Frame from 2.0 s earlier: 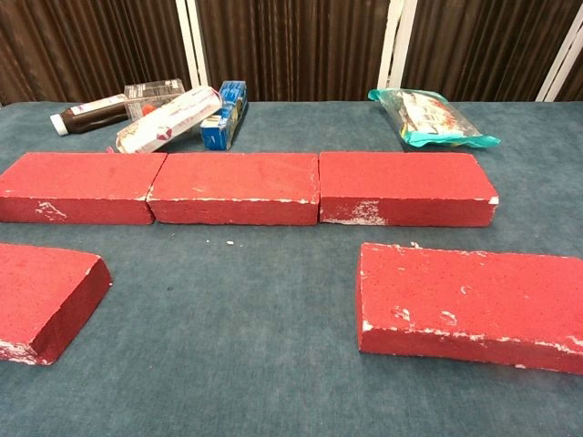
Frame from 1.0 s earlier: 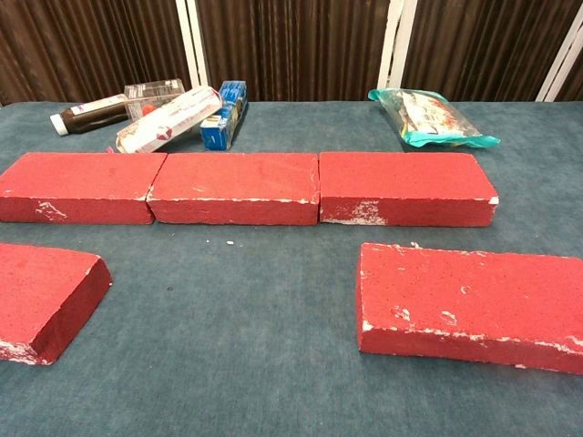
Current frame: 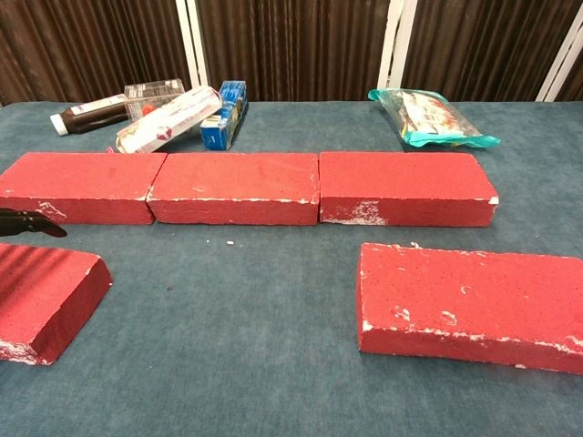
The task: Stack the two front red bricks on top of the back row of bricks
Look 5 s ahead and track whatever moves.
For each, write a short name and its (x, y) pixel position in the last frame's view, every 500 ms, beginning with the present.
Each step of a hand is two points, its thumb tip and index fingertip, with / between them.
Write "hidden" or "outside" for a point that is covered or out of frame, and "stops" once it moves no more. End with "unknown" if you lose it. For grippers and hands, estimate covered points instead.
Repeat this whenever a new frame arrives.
red brick with large white patch: (41, 299) (41, 299) (42, 295) (42, 293) (40, 290) (38, 288) (34, 260) (52, 194) (140, 165) (160, 140) (154, 137)
left robot hand: (0, 337)/(66, 235) (0, 344)/(53, 238) (0, 342)/(40, 236) (0, 342)/(30, 237) (0, 339)/(23, 236) (0, 336)/(17, 235) (0, 303)/(7, 204) (13, 223)/(53, 143) (114, 183)/(162, 122) (147, 159)/(177, 103) (143, 156)/(169, 101)

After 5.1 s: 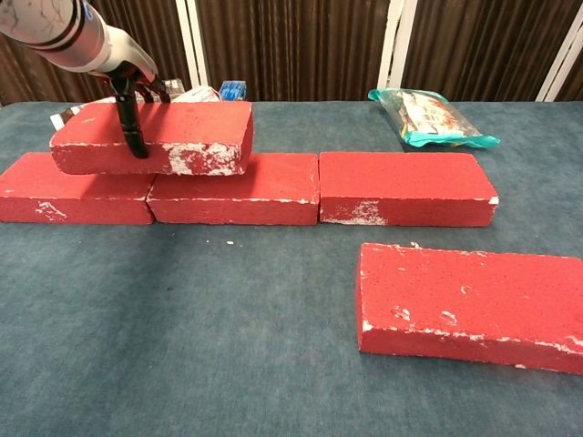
red brick with large white patch: (153, 138) (162, 147) (156, 155) (143, 157) (137, 162) (136, 163) (137, 162) (136, 162) (135, 164) (138, 164) (141, 164)
left robot hand: (142, 157)/(168, 102) (149, 166)/(175, 111) (144, 174)/(169, 119) (132, 176)/(158, 121) (125, 180)/(152, 126) (124, 182)/(151, 127) (124, 181)/(152, 127) (122, 181)/(150, 127) (122, 183)/(150, 129) (126, 183)/(153, 128) (128, 186)/(155, 128)

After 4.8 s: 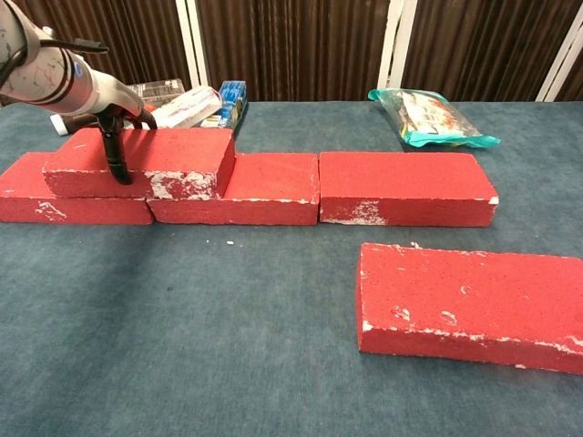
left robot hand: (128, 183)/(155, 128) (129, 189)/(156, 128) (130, 187)/(157, 127) (135, 156)/(174, 85) (138, 137)/(184, 60) outside outside outside outside outside outside
right robot hand: outside outside outside outside outside outside outside (537, 338)/(442, 218) (494, 343)/(411, 229) (495, 345)/(417, 232) (492, 350)/(410, 235)

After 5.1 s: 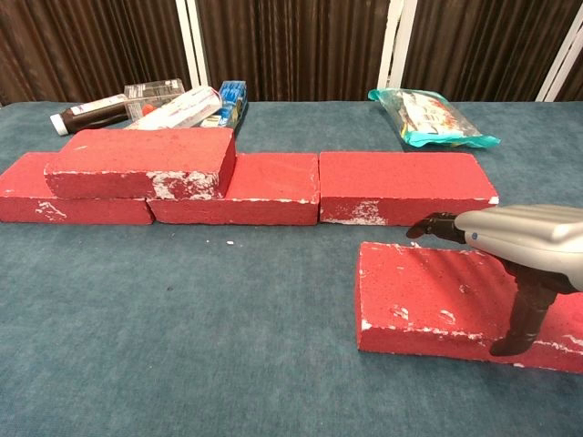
red brick with chipped edges: (475, 305) (475, 305) (476, 300) (476, 300) (475, 298) (471, 290) (414, 175) (343, 151) (337, 152) (330, 156) (322, 157)
right robot hand: (492, 351)/(408, 236) (498, 352)/(419, 239) (499, 349)/(425, 238) (498, 353)/(423, 241) (493, 349)/(420, 239) (484, 336)/(417, 232) (418, 214)/(368, 117) (347, 180)/(309, 106) (340, 178)/(304, 112) (334, 182)/(297, 117) (325, 183)/(291, 117)

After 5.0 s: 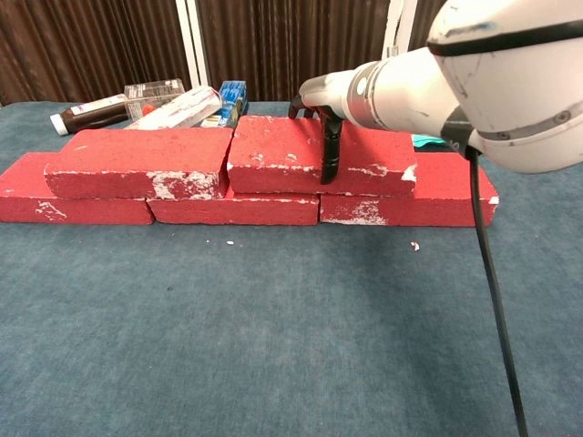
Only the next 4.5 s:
red brick with chipped edges: (322, 157) (314, 161) (312, 162) (311, 157) stops
right robot hand: (325, 183)/(291, 117) (318, 187)/(285, 122) (316, 188)/(284, 123) (313, 183)/(282, 118) (310, 183)/(279, 118) (309, 183)/(279, 120) (305, 175)/(274, 111) (291, 135)/(258, 56) outside outside

